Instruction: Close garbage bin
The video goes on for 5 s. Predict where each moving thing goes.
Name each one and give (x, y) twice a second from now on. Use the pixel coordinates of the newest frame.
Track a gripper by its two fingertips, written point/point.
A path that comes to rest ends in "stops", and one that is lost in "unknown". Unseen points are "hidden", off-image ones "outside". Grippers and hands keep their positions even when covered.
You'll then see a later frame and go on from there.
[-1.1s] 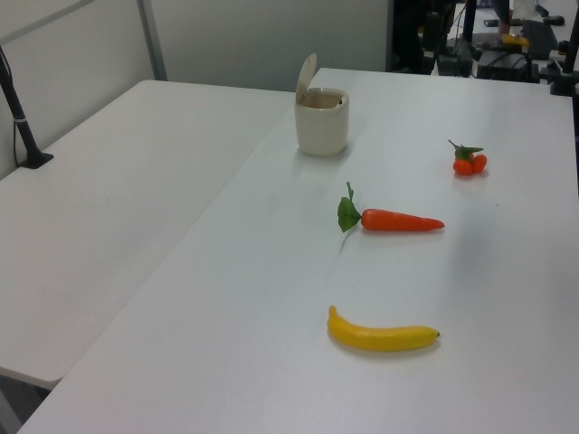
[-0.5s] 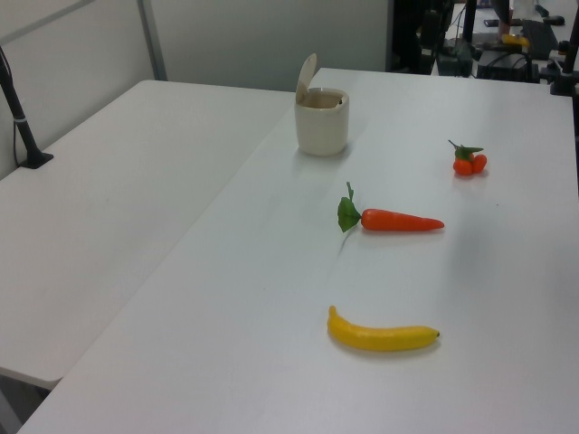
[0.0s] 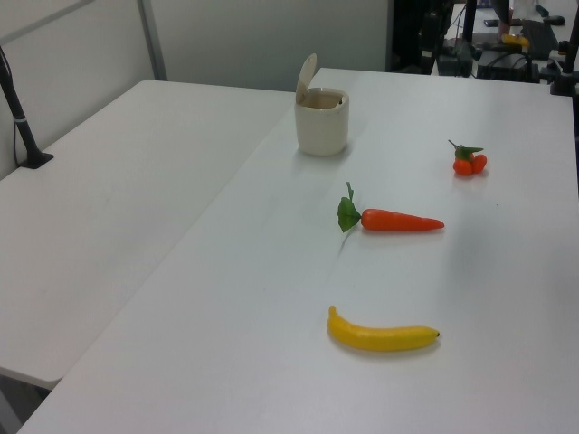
gripper: (435, 54)/(425, 67) (427, 64)/(425, 65) (411, 65)/(410, 65) (391, 58)/(391, 58) (362, 35)/(362, 35) (332, 17)/(332, 17) (318, 12)/(318, 12) (308, 29)/(308, 29) (304, 48)/(304, 48) (304, 57)/(304, 57) (309, 66)/(309, 66)

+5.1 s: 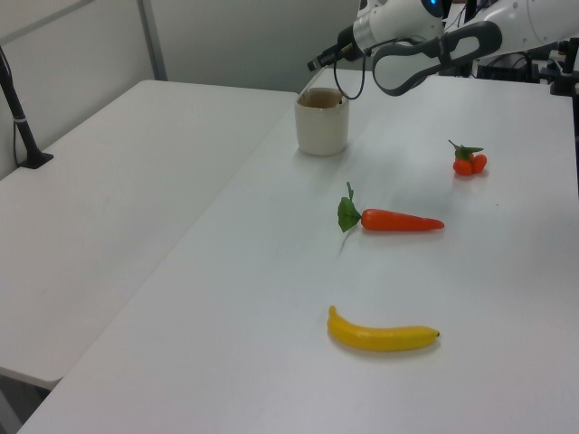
cream garbage bin lid: (312, 82) (316, 88) (319, 95) stops
gripper: (311, 67)/(311, 67) (321, 79)/(321, 79) (327, 89)/(326, 89) (329, 96)/(329, 96) (329, 97)/(329, 97) (331, 80)/(331, 80) (368, 65)/(368, 65) (431, 48)/(419, 53) (461, 38)/(448, 45) (442, 47)/(431, 57) (439, 48)/(433, 59)

